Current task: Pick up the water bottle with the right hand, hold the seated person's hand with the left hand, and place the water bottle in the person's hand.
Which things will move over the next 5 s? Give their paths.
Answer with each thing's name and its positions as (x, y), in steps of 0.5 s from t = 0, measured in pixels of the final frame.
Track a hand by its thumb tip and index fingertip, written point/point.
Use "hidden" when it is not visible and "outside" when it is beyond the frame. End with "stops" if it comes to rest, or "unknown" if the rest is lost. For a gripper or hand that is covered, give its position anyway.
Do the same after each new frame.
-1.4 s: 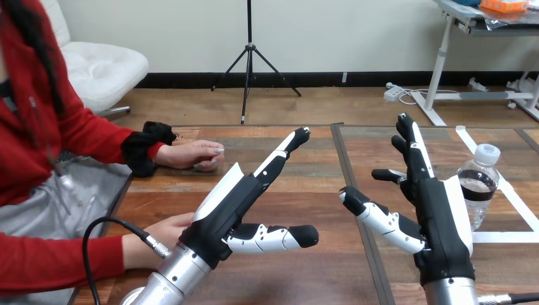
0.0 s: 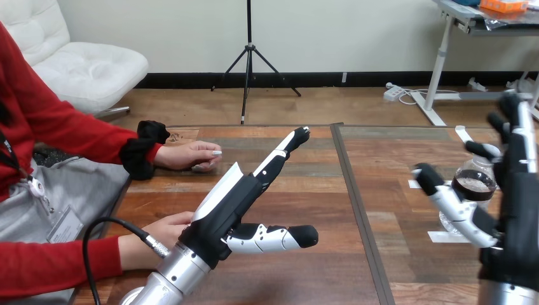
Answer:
right robot hand: (417, 168)/(509, 94) (436, 172)/(520, 107) (454, 177)/(532, 119) (468, 181)/(538, 132) (474, 180)/(538, 145) (469, 184)/(538, 163) (457, 190)/(534, 172) (445, 191)/(517, 179) (443, 188)/(512, 179) (444, 186)/(510, 179) (443, 183)/(508, 177)
person's left hand (scrunchie on wrist): (221, 152)/(217, 162) (220, 152)/(217, 161) (220, 152)/(217, 161) (220, 152)/(216, 161) (217, 154)/(214, 163) (159, 206)/(169, 196) (120, 221)/(141, 216) (140, 207)/(154, 202) (158, 204)/(166, 199) (154, 209)/(163, 206) (162, 198)/(174, 197)
person's right hand (with ring): (208, 213)/(206, 228) (208, 213)/(206, 228) (208, 213)/(206, 228) (208, 213)/(206, 228) (209, 214)/(207, 229) (210, 216)/(209, 231) (211, 220)/(209, 234) (216, 218)/(214, 233) (221, 216)/(220, 232) (220, 214)/(218, 230) (215, 209)/(215, 226)

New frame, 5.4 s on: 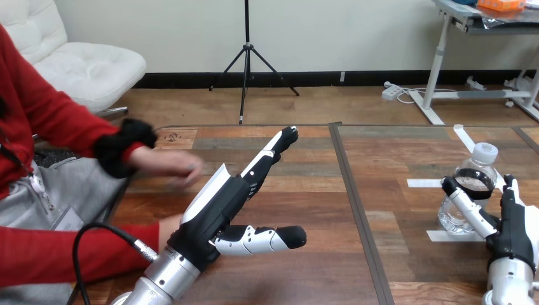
left robot hand: (305, 237)/(296, 128) (299, 234)/(291, 127) (294, 233)/(284, 126) (292, 236)/(283, 127) (287, 237)/(278, 125) (282, 236)/(272, 123) (279, 239)/(268, 125) (279, 239)/(267, 125) (280, 237)/(267, 122) (281, 235)/(266, 118) (281, 234)/(267, 117)
right robot hand: (445, 179)/(509, 176) (447, 179)/(514, 177) (446, 179)/(513, 175) (442, 175)/(507, 173) (436, 175)/(503, 171) (431, 176)/(500, 170) (432, 183)/(493, 173) (433, 186)/(486, 178) (436, 185)/(487, 180) stops
person's left hand (scrunchie on wrist): (189, 173)/(196, 177) (225, 141)/(221, 156) (223, 146)/(220, 158) (224, 145)/(220, 157) (224, 146)/(221, 158) stops

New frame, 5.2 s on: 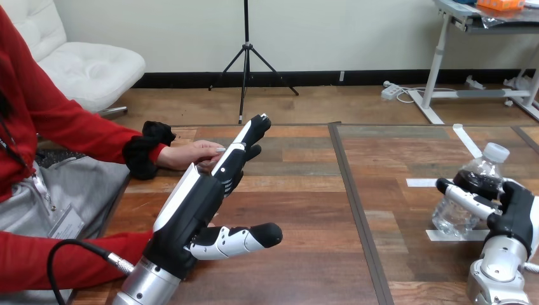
clear water bottle: (470, 192) (462, 176) (455, 156) (434, 167) (402, 202) (388, 220) stops
left robot hand: (281, 234)/(267, 116) (286, 236)/(270, 119) (287, 230)/(267, 116) (284, 225)/(259, 114) (274, 221)/(245, 112) (256, 216)/(228, 106) (232, 208)/(206, 101) (220, 204)/(191, 98) stops
right robot hand: (438, 182)/(490, 179) (430, 170)/(483, 159) (420, 150)/(475, 133) (414, 139)/(457, 116) (405, 138)/(435, 114) (390, 143)/(418, 116) (376, 146)/(403, 116) (367, 151)/(393, 117) (360, 164)/(387, 120) (352, 185)/(382, 117) (355, 208)/(380, 126)

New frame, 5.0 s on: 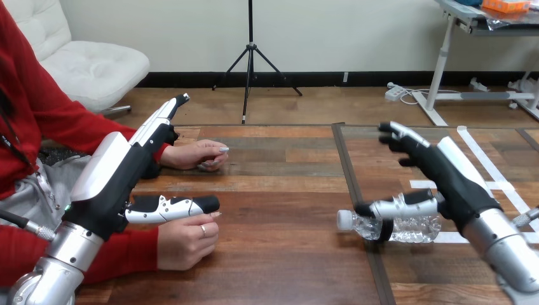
right robot hand: (355, 208)/(380, 126) (369, 235)/(375, 156) (372, 241)/(372, 173) (377, 244)/(375, 182) (382, 247)/(384, 192) (376, 243)/(384, 190) (377, 240)/(386, 191) (381, 239)/(389, 197) (382, 241)/(389, 201) (378, 239)/(390, 201) (375, 229)/(391, 197)

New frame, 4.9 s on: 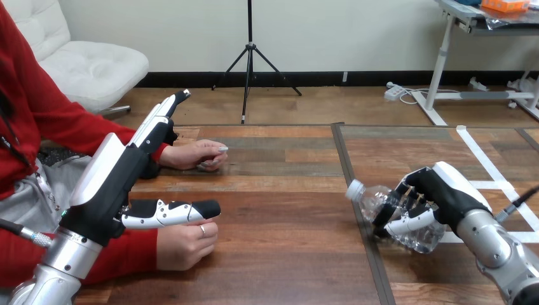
clear water bottle: (396, 217) (400, 211) (406, 202) (411, 187) (401, 178) (392, 169) (383, 160) (376, 150) (372, 147) (370, 145) (369, 140)
left robot hand: (219, 208)/(189, 92) (219, 208)/(189, 92) (219, 208)/(189, 92) (218, 207)/(188, 92) (220, 214)/(191, 96) (205, 232)/(192, 128) (190, 250)/(192, 161) (168, 270)/(179, 186) (149, 286)/(167, 205) (143, 284)/(164, 206) (136, 282)/(159, 205)
right robot hand: (376, 231)/(391, 198) (373, 221)/(393, 191) (377, 210)/(401, 185) (381, 195)/(408, 173) (371, 185)/(401, 161) (362, 178)/(392, 151) (352, 171)/(384, 141) (345, 161)/(377, 131) (342, 157)/(375, 128) (340, 155)/(373, 127) (339, 151)/(374, 120)

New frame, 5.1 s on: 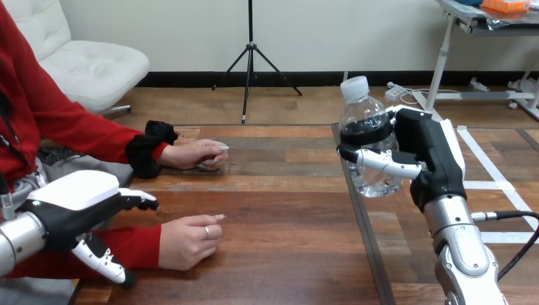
left robot hand: (134, 282)/(157, 205) (133, 281)/(151, 204) (132, 279)/(144, 203) (139, 271)/(148, 197) (151, 262)/(156, 193) (160, 257)/(161, 197) (166, 254)/(166, 202) (170, 251)/(171, 206) (173, 249)/(175, 209) (175, 249)/(176, 209) (177, 250)/(179, 210)
right robot hand: (339, 150)/(374, 119) (337, 148)/(373, 116) (335, 146)/(372, 113) (334, 144)/(372, 110) (336, 142)/(374, 108) (337, 142)/(374, 108) (337, 142)/(375, 108) (336, 142)/(374, 108) (336, 142)/(374, 108) (335, 142)/(372, 109) (332, 149)/(368, 116)
person's right hand (with ring): (225, 217)/(221, 232) (228, 219)/(224, 234) (232, 222)/(227, 236) (234, 223)/(228, 237) (238, 225)/(231, 238) (241, 224)/(234, 238) (244, 223)/(236, 237) (246, 221)/(239, 235) (249, 220)/(241, 233) stops

